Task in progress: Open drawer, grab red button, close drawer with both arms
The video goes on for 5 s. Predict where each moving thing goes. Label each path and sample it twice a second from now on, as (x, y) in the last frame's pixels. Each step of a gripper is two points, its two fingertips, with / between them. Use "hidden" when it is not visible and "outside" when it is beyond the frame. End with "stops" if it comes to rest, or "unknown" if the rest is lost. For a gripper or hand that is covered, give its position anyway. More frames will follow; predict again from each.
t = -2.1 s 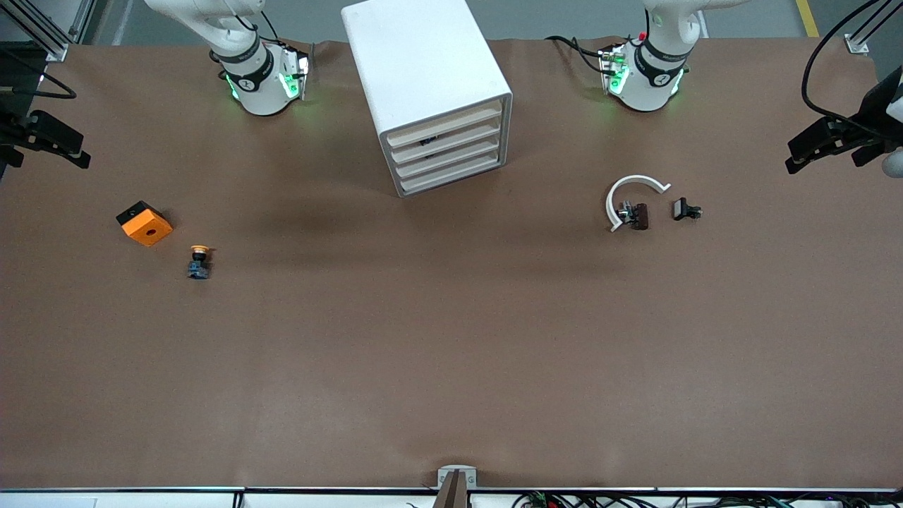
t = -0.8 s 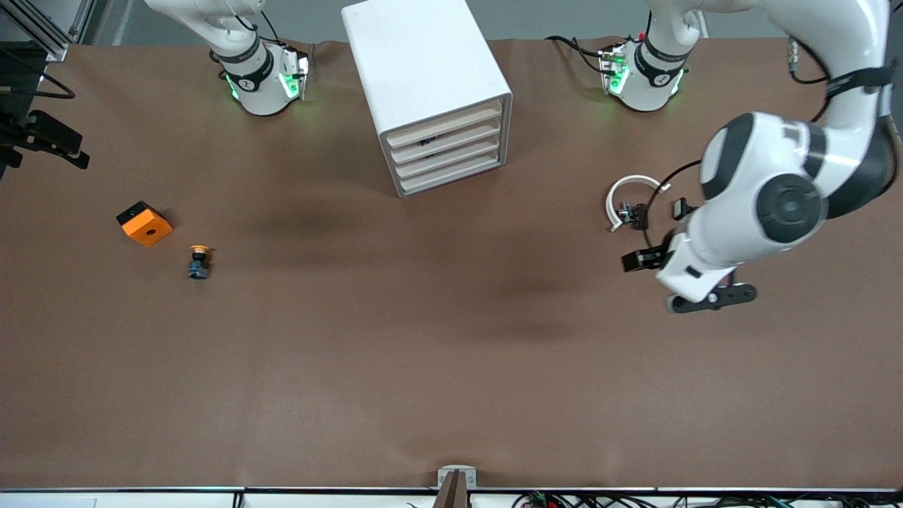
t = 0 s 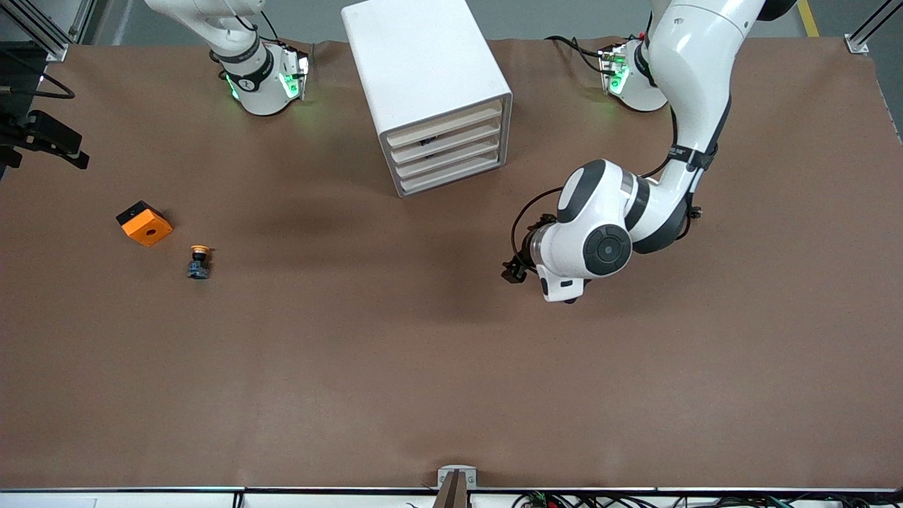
white drawer: (437, 111) (437, 111) (437, 111) (437, 111) (437, 111) (437, 111) (437, 111) (437, 111) (440, 120) (446, 135) (452, 150)
red push button: (433, 135) (433, 135) (433, 135) (433, 135) (433, 135) (433, 135) (433, 135) (433, 135) (436, 143) (442, 156) (448, 170)
robot's left gripper: (507, 264)/(528, 230) (476, 248)/(479, 207) (462, 228)/(454, 191) (462, 193)/(455, 159) (453, 168)/(449, 137) (452, 154)/(450, 131) (447, 148)/(447, 129) (445, 142)/(445, 134) (449, 150)/(448, 145) (457, 173)/(456, 167) (464, 190)/(463, 183)
robot's right gripper: (22, 162)/(85, 163) (22, 162)/(85, 163) (22, 162)/(85, 163) (22, 162)/(85, 163) (22, 162)/(85, 163) (22, 162)/(85, 163) (22, 162)/(85, 163) (22, 162)/(85, 163) (26, 163)/(89, 164) (48, 171)/(109, 169) (98, 194)/(158, 195)

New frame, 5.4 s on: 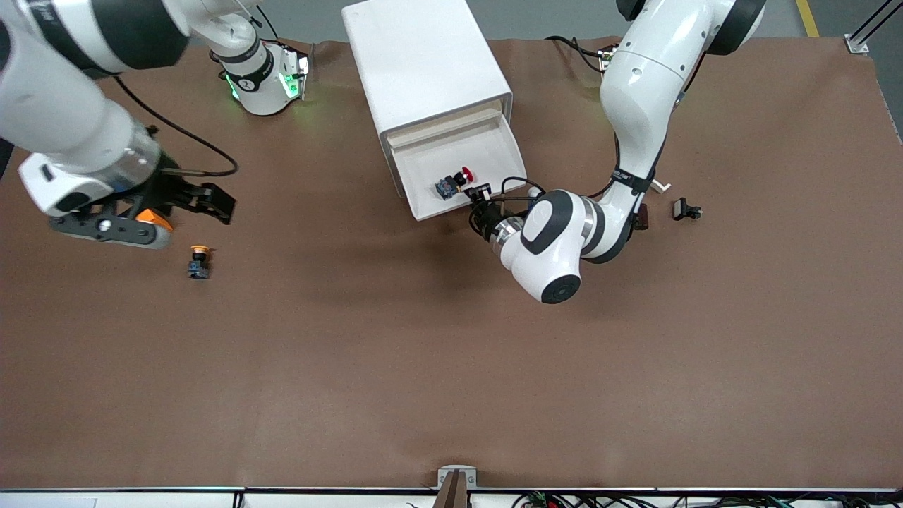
red push button: (453, 182) (453, 183) (454, 184) (454, 185) (454, 185) (454, 185) (454, 185) (442, 187) (427, 189) (413, 192) (308, 208)
robot's left gripper: (469, 197)/(468, 190) (476, 218)/(471, 195) (499, 244)/(498, 201) (573, 274)/(590, 230) (636, 280)/(675, 247) (711, 269)/(764, 244) (762, 240)/(821, 221) (809, 211)/(871, 201) (802, 196)/(865, 188) (793, 194)/(856, 188) (734, 218)/(793, 218)
robot's right gripper: (171, 210)/(226, 218) (317, 192)/(358, 219) (384, 191)/(412, 226) (417, 178)/(443, 212) (433, 166)/(462, 194) (431, 174)/(460, 201) (431, 175)/(459, 201) (439, 187)/(453, 198) (440, 187)/(454, 197) (395, 187)/(412, 198) (294, 215)/(316, 218)

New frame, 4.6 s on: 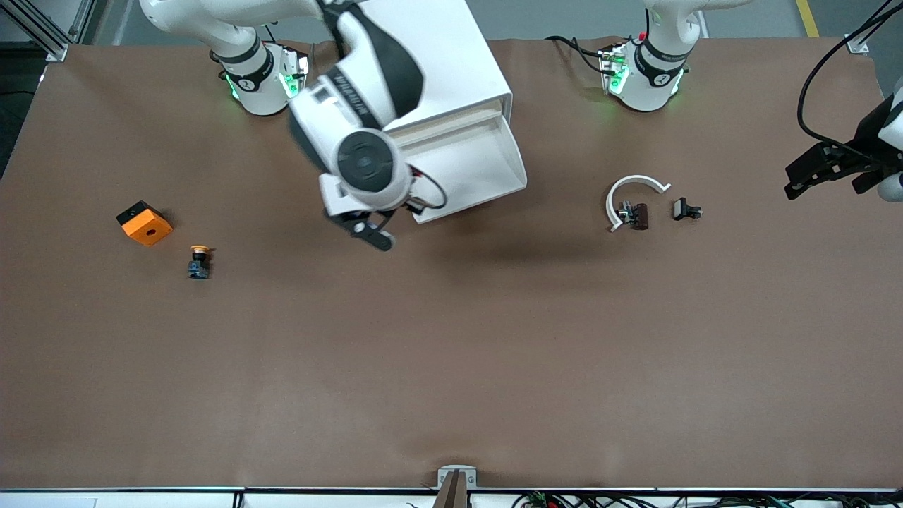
white drawer: (457, 165) (457, 165) (457, 165) (457, 165) (457, 165) (456, 163) (452, 153) (447, 139) (442, 124) (437, 111) (437, 111)
red push button: (411, 192) (291, 211) (224, 239) (219, 255) (220, 265) (223, 270) stops
robot's left gripper: (790, 194)/(854, 188) (713, 227)/(771, 228) (577, 259)/(624, 261) (507, 249)/(549, 247) (480, 233)/(520, 229) (464, 214)/(503, 209) (457, 204)/(496, 200) (452, 192)/(490, 188) (443, 173)/(480, 172) (440, 156)/(477, 154) (437, 154)/(475, 151)
robot's right gripper: (383, 190)/(401, 200) (277, 221)/(299, 222) (206, 260)/(227, 257) (209, 271)/(227, 269) (206, 278)/(224, 276) (211, 285)/(228, 284) (217, 283)/(233, 282) (206, 285)/(239, 281) (192, 267)/(232, 266) (156, 226)/(201, 226) (104, 182)/(155, 184)

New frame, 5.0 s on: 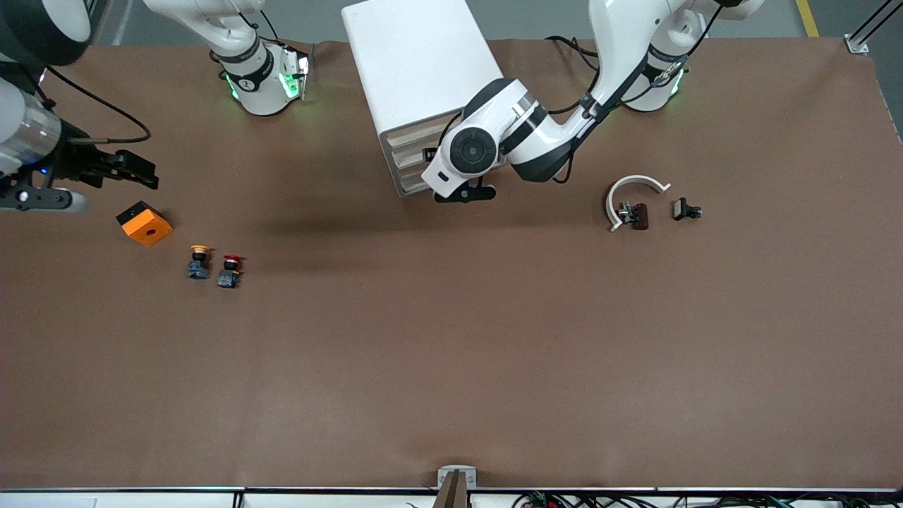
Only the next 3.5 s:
robot's left gripper: (437, 154)/(475, 151) (444, 181)/(482, 173) (511, 222)/(554, 209) (617, 242)/(664, 222) (731, 228)/(789, 213) (798, 183)/(861, 173) (800, 169)/(863, 159) (773, 167)/(835, 162)
robot's right gripper: (104, 182)/(155, 184) (60, 164)/(118, 166) (50, 163)/(110, 165) (49, 163)/(109, 165) (51, 165)/(110, 167) (55, 169)/(114, 171) (45, 168)/(104, 171) (37, 166)/(97, 169)

